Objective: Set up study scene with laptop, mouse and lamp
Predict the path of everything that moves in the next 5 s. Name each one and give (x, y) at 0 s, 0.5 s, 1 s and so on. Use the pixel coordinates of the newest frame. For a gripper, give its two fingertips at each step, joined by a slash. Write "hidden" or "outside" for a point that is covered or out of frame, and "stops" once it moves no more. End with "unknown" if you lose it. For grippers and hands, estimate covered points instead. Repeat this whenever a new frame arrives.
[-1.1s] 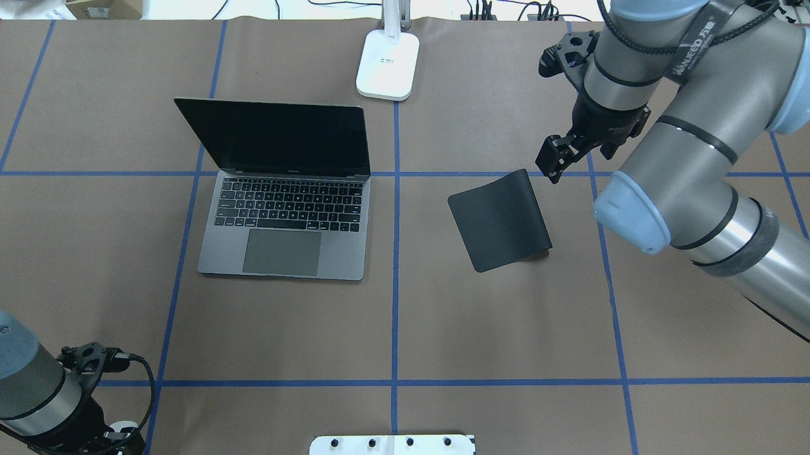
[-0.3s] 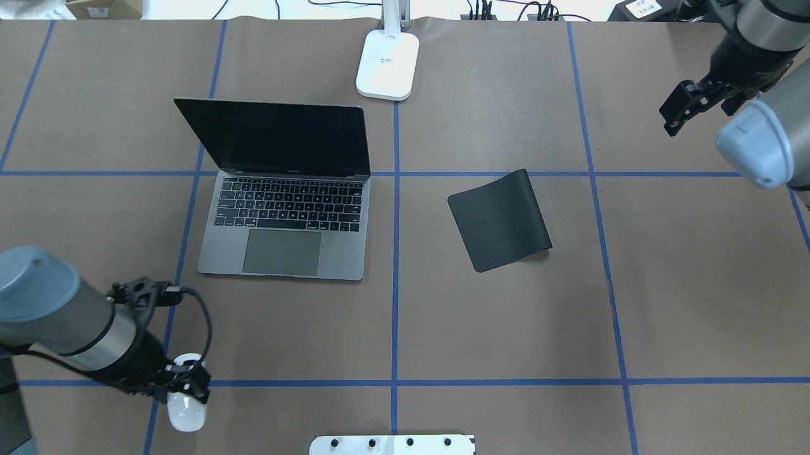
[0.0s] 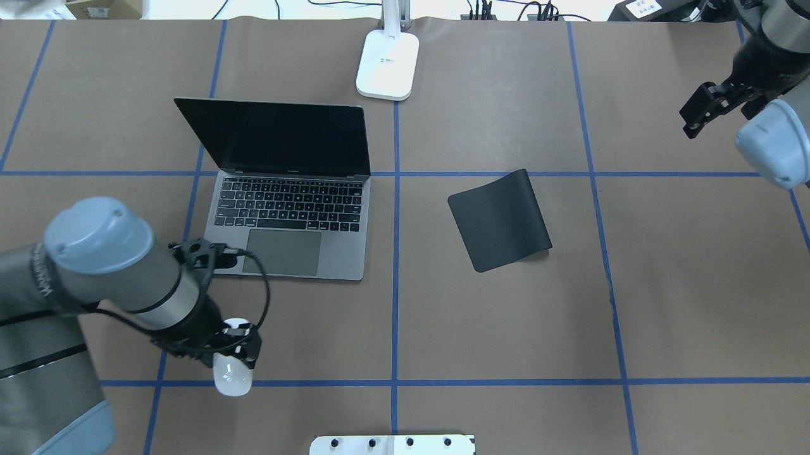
white computer mouse: (234, 358) (285, 318) (357, 282) (419, 250) (456, 230) (480, 214) (494, 207) (494, 214) (487, 220) stops
robot's left gripper: (215, 362)/(251, 363) (265, 319)/(301, 323) (338, 283)/(374, 287) (401, 252)/(437, 255) (440, 231)/(475, 233) (459, 217)/(493, 217) (478, 207)/(512, 207) (483, 205)/(519, 206) (485, 208)/(528, 209) (437, 205)/(490, 210) (290, 182)/(343, 196)
robot's right gripper: (690, 135)/(745, 117) (725, 145)/(779, 129) (787, 140)/outside outside outside outside outside outside outside outside outside

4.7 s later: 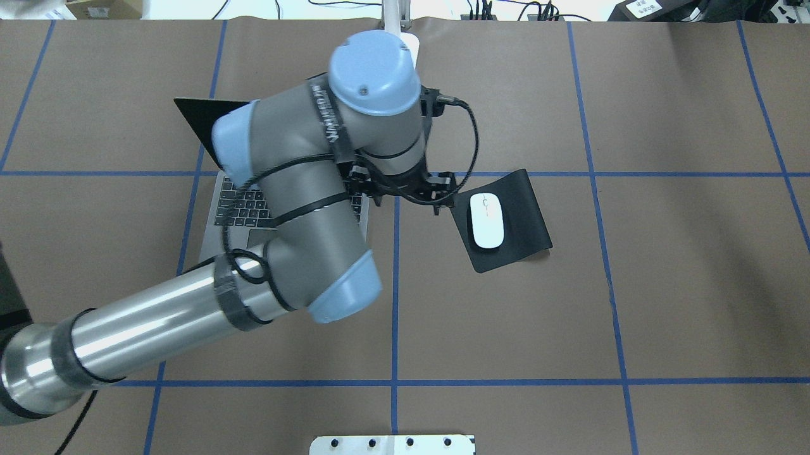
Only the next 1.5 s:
robot's left gripper: (385, 200)/(438, 209) (236, 163)/(288, 180) (21, 108)/(68, 130) outside

